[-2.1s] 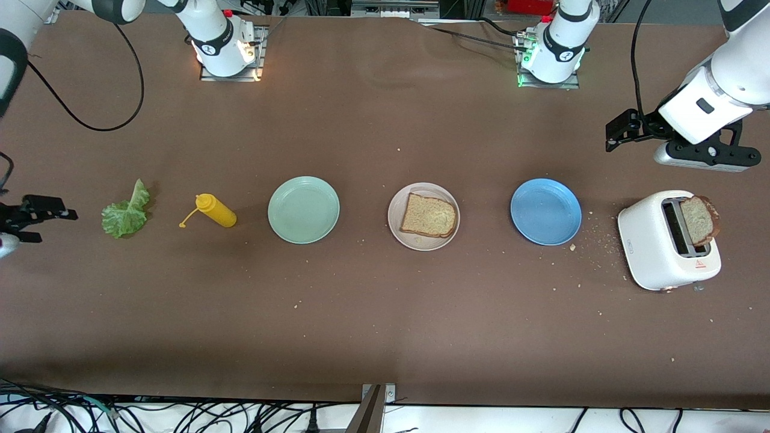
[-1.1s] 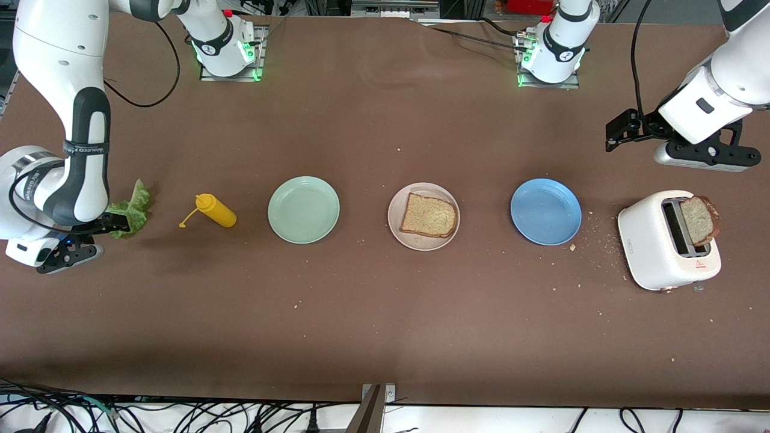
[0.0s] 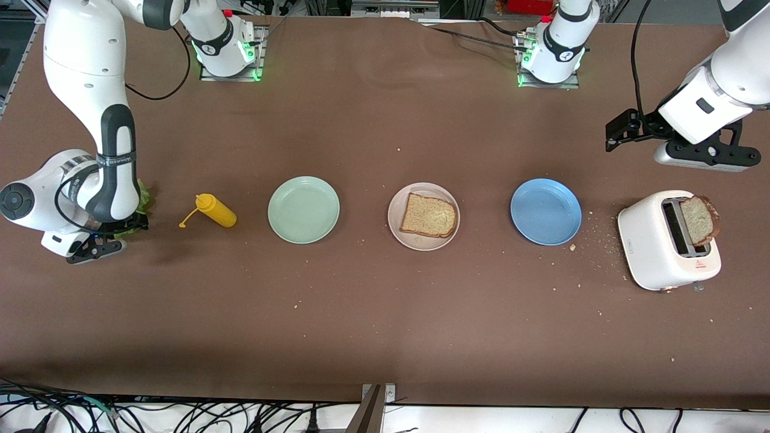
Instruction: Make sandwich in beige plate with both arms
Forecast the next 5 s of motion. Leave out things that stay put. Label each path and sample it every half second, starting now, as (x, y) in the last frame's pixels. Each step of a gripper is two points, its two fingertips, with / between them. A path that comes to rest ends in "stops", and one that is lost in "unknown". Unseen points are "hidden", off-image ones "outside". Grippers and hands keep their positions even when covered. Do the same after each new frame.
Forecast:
green lettuce leaf: (126, 213) (126, 213) (134, 211) (135, 210) (138, 216) (122, 206) (169, 199) (262, 197) (325, 206) (387, 214) (422, 220)
robot's right gripper: (113, 235)/(144, 226) (113, 234)/(143, 225) (123, 226)/(135, 223) (128, 225)/(130, 224) (133, 232)/(135, 232) (115, 227)/(117, 227) (154, 221)/(156, 220) (248, 216)/(251, 216) (334, 223)/(336, 224) (391, 229)/(393, 231) (401, 227)/(403, 228)

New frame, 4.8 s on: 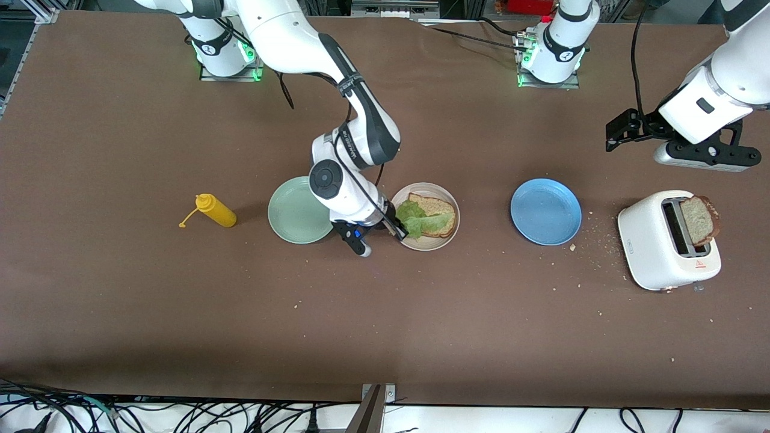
robot's left gripper: (609, 146)/(656, 152) (609, 146)/(656, 152) (609, 145)/(656, 151) (609, 145)/(656, 150) (610, 145)/(658, 150) (610, 145)/(657, 151) (609, 141)/(656, 146) (610, 138)/(656, 143) (628, 165)/(674, 168) (678, 226)/(721, 227) (714, 244)/(755, 244)
robot's right gripper: (400, 227)/(402, 228) (404, 228)/(405, 229) (410, 227)/(411, 229) (404, 222)/(414, 235) (359, 221)/(382, 244) (257, 230)/(292, 242) (175, 216)/(218, 215) (167, 214)/(210, 209) (172, 210)/(213, 202) (140, 208)/(181, 195) (110, 199)/(154, 184)

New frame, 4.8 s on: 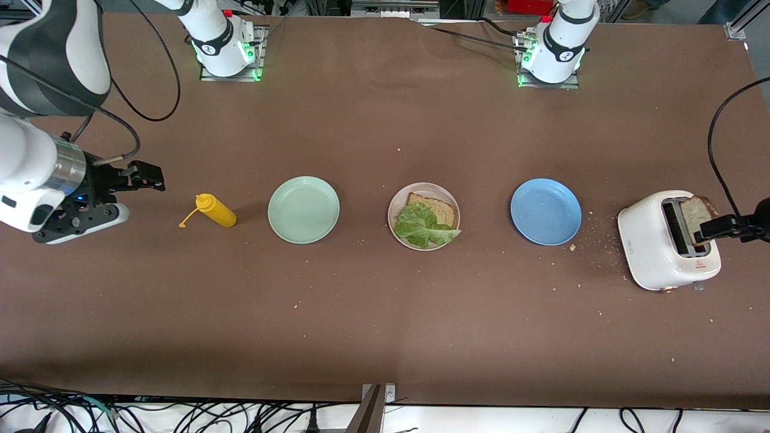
bread slice with brown crust: (697, 221) (697, 221) (697, 221) (697, 221) (699, 216) (695, 198) (580, 191) (476, 184) (434, 201) (423, 214) (423, 213)
robot's left gripper: (697, 238)/(739, 238) (718, 238)/(759, 238) (697, 229)/(734, 225) (691, 218)/(711, 215) (707, 211)/(712, 210) (712, 185)/(716, 185) (592, 179)/(595, 180) (485, 177)/(487, 178) (448, 197)/(449, 198) (436, 211)/(437, 212) (435, 210)/(442, 217)
robot's right gripper: (116, 201)/(160, 187) (99, 191)/(144, 177) (86, 178)/(133, 166) (93, 182)/(139, 171) (88, 182)/(134, 173) (86, 182)/(131, 173) (86, 183)/(132, 174) (86, 183)/(131, 175) (79, 183)/(124, 175) stops

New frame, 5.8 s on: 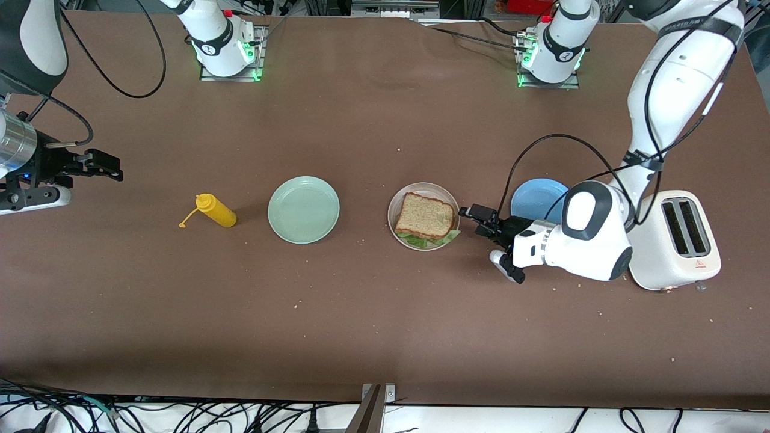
robot's left gripper: (461, 211)/(476, 228) (496, 205)/(523, 224) (538, 185)/(579, 199) (624, 169)/(674, 172) (611, 148)/(658, 151) (615, 139)/(663, 142) (616, 138)/(664, 141) (616, 135)/(664, 141) stops

